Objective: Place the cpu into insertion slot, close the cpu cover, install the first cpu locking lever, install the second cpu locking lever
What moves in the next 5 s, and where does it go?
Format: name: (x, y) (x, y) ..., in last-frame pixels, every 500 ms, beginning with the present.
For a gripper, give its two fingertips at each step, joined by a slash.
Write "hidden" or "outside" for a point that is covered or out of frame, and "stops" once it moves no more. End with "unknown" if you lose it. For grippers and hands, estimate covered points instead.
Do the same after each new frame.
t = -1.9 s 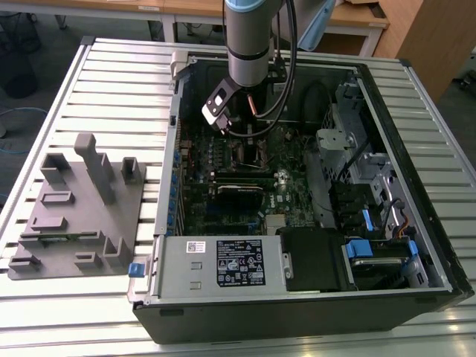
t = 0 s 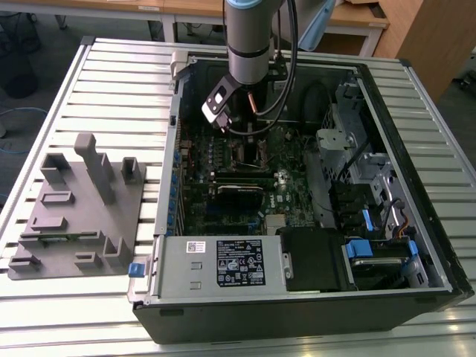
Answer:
black robot gripper: (249, 162)/(248, 146) (249, 160)/(248, 145) (249, 159)/(248, 144) (249, 157)/(248, 142) (249, 154)/(248, 144) stops

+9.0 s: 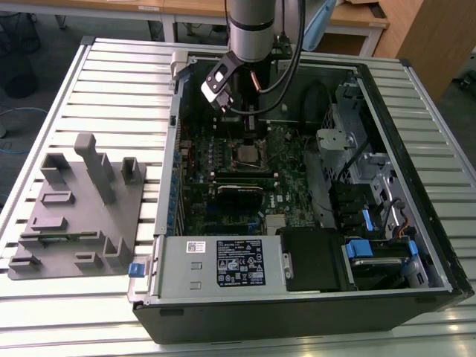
black robot gripper: (248, 144)/(248, 142) (249, 144)/(249, 142) (250, 144)/(250, 142) (250, 144)/(250, 142) (251, 144)/(251, 142) (251, 143)/(251, 141) (251, 143)/(251, 140) (251, 142)/(251, 140) (251, 142)/(251, 140) (251, 138)/(251, 136) (252, 135)/(252, 132)

